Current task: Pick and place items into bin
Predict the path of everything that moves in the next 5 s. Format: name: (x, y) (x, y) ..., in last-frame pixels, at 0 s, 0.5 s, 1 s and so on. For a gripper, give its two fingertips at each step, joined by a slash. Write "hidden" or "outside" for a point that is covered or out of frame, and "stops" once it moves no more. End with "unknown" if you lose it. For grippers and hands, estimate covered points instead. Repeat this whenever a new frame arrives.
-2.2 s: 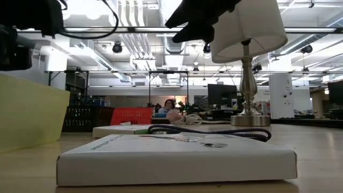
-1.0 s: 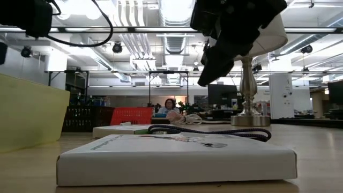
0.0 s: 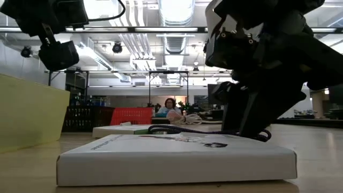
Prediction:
robot's left gripper: (72, 56)/(59, 23) (72, 58)/(60, 26) (103, 26)/outside outside outside outside outside outside outside outside outside
robot's right gripper: (243, 146)/(227, 145) (238, 148)/(237, 148) (176, 39)/(176, 39) outside outside outside (173, 23)/(172, 43) (181, 36)/(180, 55) (196, 39)/(191, 62) outside/(315, 92) outside

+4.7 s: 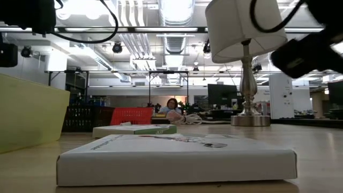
red bundled cable: hidden hidden hidden (249, 69) (177, 22) (152, 5) (151, 4) (148, 2) hidden hidden hidden
robot's left gripper: outside outside outside outside (125, 9)/outside (151, 20)/outside (159, 13)/outside outside outside outside outside
robot's right gripper: outside outside outside (205, 52)/(205, 52) outside outside outside outside outside/(162, 15) outside/(163, 19) (165, 14)/(169, 32)

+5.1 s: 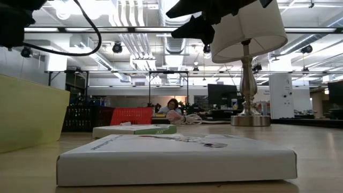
flat white box: (176, 159) (176, 159) (176, 159) (176, 159) (174, 160) (179, 157) (187, 130) (130, 24) (132, 29) (133, 34) (129, 49)
robot's left gripper: outside outside outside outside outside outside outside (78, 21)/outside (114, 35)/(114, 5) (124, 35)/(125, 21) (126, 33)/(126, 31)
robot's right gripper: (166, 18)/(170, 35) (166, 28)/(169, 45) (205, 21)/(186, 54) (185, 104)/(176, 121) (189, 143)/(180, 150) (195, 158)/(194, 159) (180, 115)/(180, 116) (150, 37)/(150, 37) (152, 36)/(152, 36) (152, 37)/(153, 37) (160, 39)/(162, 41)

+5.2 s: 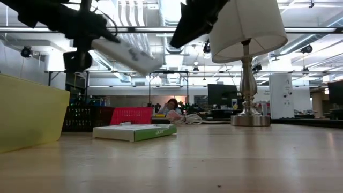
flat white box: (127, 56) (95, 58) (74, 79) (68, 87) (56, 93) (56, 104) stops
green and white Acer box: (135, 132) (135, 132) (135, 132) (135, 132) (135, 132) (135, 132) (135, 132) (135, 132) (135, 132) (137, 132) (142, 133)
robot's left gripper: (119, 43)/(119, 41) (90, 49)/(91, 47) (67, 71)/(68, 70) (62, 81)/(67, 77) (59, 84)/(68, 75) (65, 62)/(71, 50) (75, 19)/(73, 4) stops
robot's right gripper: (171, 47)/(174, 48) (173, 48)/(176, 51) (173, 49)/(176, 51) (172, 50)/(176, 52) (172, 49)/(175, 51) (170, 48)/(174, 50) (140, 55)/(141, 59) (131, 82)/(127, 86) (121, 107)/(114, 107) (126, 120)/(117, 118) (133, 133)/(125, 131)

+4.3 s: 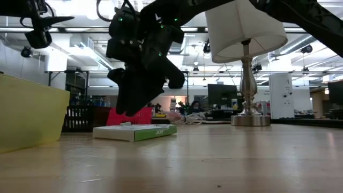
green and white Acer box: (135, 132) (140, 133) (146, 133) (153, 134) (138, 115) (88, 51) (71, 49) (76, 75) (77, 86) (69, 105) (67, 109)
robot's right gripper: (127, 115)/(118, 114) (130, 127)/(121, 125) (140, 138)/(133, 137) (149, 143)/(147, 143) (135, 125)/(135, 125) (95, 59)/(94, 59) (83, 55)/(83, 55) (89, 73)/(89, 73) (90, 81)/(91, 82) (87, 78)/(91, 81) (98, 28)/(100, 33)

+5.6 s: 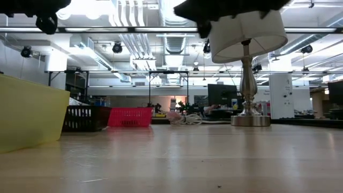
robot's left gripper: (73, 5)/(72, 5) (70, 12)/(70, 12) (70, 15)/(70, 15) (81, 32)/(81, 32) (82, 39)/(82, 39) (83, 42)/(83, 42) stops
robot's right gripper: (169, 13)/(169, 13) (221, 21)/(221, 21) (257, 25)/(257, 25) (261, 34)/(261, 34) (263, 29)/(263, 29) (264, 37)/(264, 37) (264, 42)/(264, 42) stops

